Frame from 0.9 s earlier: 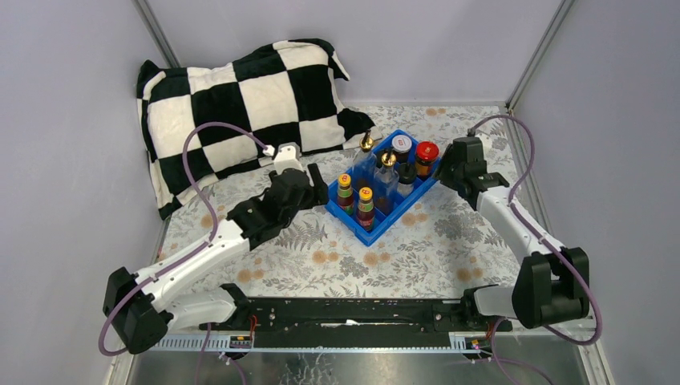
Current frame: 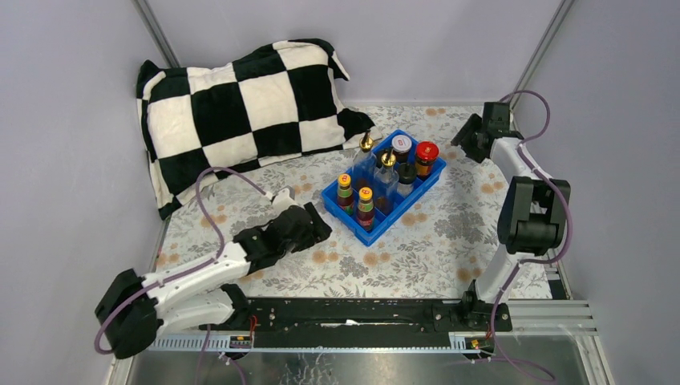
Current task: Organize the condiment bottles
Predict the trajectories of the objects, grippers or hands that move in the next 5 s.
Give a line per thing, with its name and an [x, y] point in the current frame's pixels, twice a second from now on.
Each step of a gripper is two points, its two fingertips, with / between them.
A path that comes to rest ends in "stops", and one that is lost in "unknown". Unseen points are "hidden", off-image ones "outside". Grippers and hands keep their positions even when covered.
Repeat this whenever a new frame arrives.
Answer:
blue plastic bin: [382, 188] [383, 188] [384, 188] [385, 187] [385, 185] [387, 183] [389, 180] [391, 178] [393, 175] [391, 174] [380, 179]
yellow-capped sauce bottle: [345, 195] [345, 194] [346, 193] [346, 191] [346, 188] [347, 184] [349, 180] [350, 176] [350, 170] [346, 167] [332, 169]
yellow-capped sauce bottle: [365, 208] [366, 208] [366, 207] [366, 205] [366, 202] [365, 198] [365, 195] [365, 192] [364, 186] [360, 183] [345, 187]
gold-spouted glass bottle: [364, 164] [365, 164] [365, 163] [366, 162] [367, 160] [368, 157] [370, 152] [371, 149] [373, 143] [371, 142] [357, 147]
gold-spouted glass bottle: [386, 183] [386, 183] [386, 182] [387, 180] [387, 178] [387, 175] [388, 173] [389, 170] [388, 165] [384, 164] [369, 169]
white-lidded jar: [401, 151] [401, 151] [402, 150] [403, 150] [405, 148] [408, 147] [411, 146] [414, 145] [418, 144] [417, 144] [408, 151]
black-lidded shaker: [385, 165] [385, 165] [386, 163] [387, 162] [388, 160] [390, 158] [393, 156] [395, 154] [399, 151] [398, 151] [387, 157]
robot's left gripper: [311, 238]/[332, 229] [331, 235]/[349, 227] [323, 229]/[341, 220] [320, 224]/[338, 215] [318, 215]/[335, 205] [317, 207]/[334, 197] [314, 195]/[330, 184] [313, 191]/[329, 180] [315, 182]/[331, 171] [314, 170]/[329, 158] [313, 164]/[327, 152]
robot's right gripper: [453, 143]/[467, 154] [450, 141]/[463, 151] [444, 140]/[456, 150] [434, 150]/[446, 159] [432, 157]/[446, 165] [432, 166]/[446, 173] [440, 163]/[450, 168] [469, 157]/[470, 157] [458, 159]/[459, 160] [451, 155]/[452, 155] [441, 159]/[442, 159]

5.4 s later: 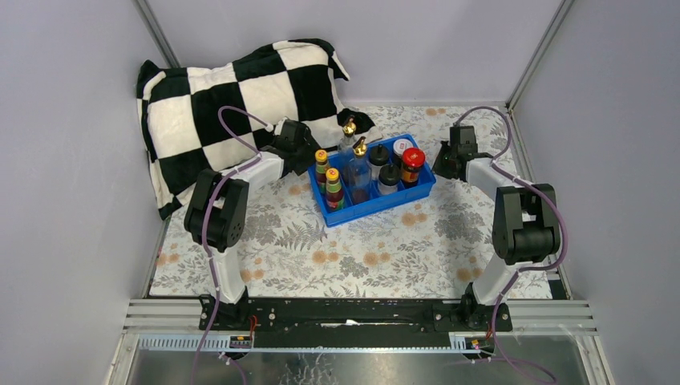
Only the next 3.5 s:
blue plastic bin: [372, 182] [361, 186] [354, 192] stops
yellow-capped sauce bottle: [322, 171] [311, 170] stops
yellow-capped sauce bottle: [334, 189] [319, 190] [310, 190] stops
gold-spouted glass bottle: [347, 151] [338, 154] [334, 157] stops
gold-spouted glass bottle: [358, 173] [344, 177] [335, 180] stops
red-lidded jar: [411, 167] [401, 178] [396, 190] stops
white-lidded jar: [402, 155] [396, 165] [395, 174] stops
black-lidded shaker: [388, 181] [376, 188] [368, 196] stops
black-lidded shaker: [378, 162] [370, 168] [368, 174] stops
robot's left gripper: [310, 164]/[324, 152] [300, 161]/[314, 149] [300, 160]/[313, 148] [299, 160]/[313, 148] [278, 151]/[296, 136] [252, 145]/[278, 129] [235, 159]/[264, 147] [230, 168]/[260, 156]
robot's right gripper: [432, 172]/[433, 172] [420, 184]/[420, 184] [416, 200]/[416, 200] [415, 207]/[420, 207] [416, 192]/[430, 194] [423, 169]/[449, 175] stops

